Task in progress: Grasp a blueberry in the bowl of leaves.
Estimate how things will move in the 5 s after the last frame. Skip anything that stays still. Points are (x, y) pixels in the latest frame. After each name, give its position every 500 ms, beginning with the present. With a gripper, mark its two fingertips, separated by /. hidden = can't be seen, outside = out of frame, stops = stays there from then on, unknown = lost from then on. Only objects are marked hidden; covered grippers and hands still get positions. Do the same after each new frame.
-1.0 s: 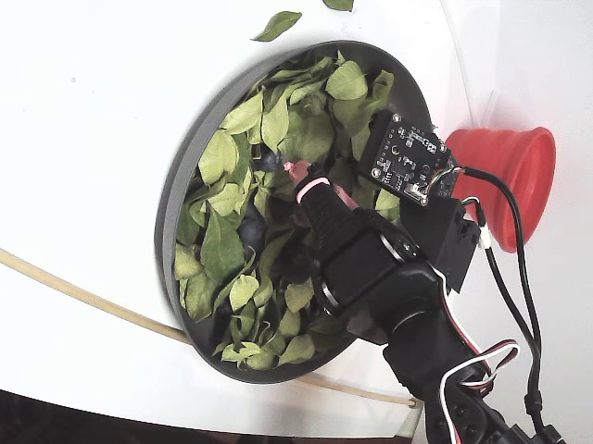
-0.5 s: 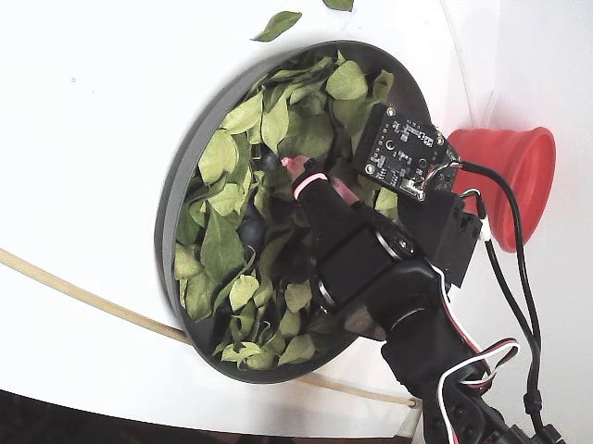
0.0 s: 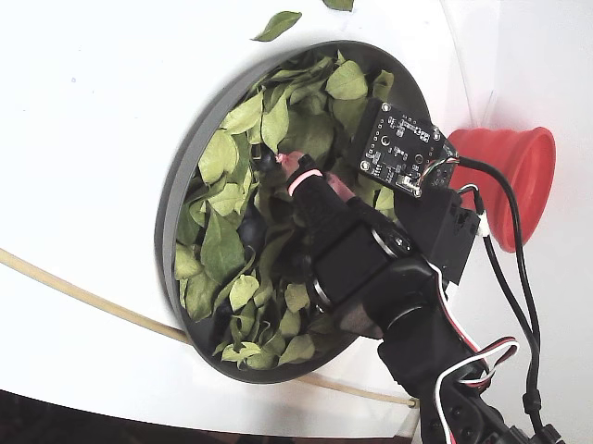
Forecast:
black gripper with pink tips: (278, 157)/(294, 162) (274, 165)/(291, 169) (274, 156)/(292, 162) (262, 155)/(281, 161) (247, 156)/(267, 162) (246, 145)/(268, 152) (248, 139)/(272, 148) (246, 138)/(273, 147) (248, 141)/(275, 149) (251, 144)/(276, 152) (253, 146)/(276, 154)

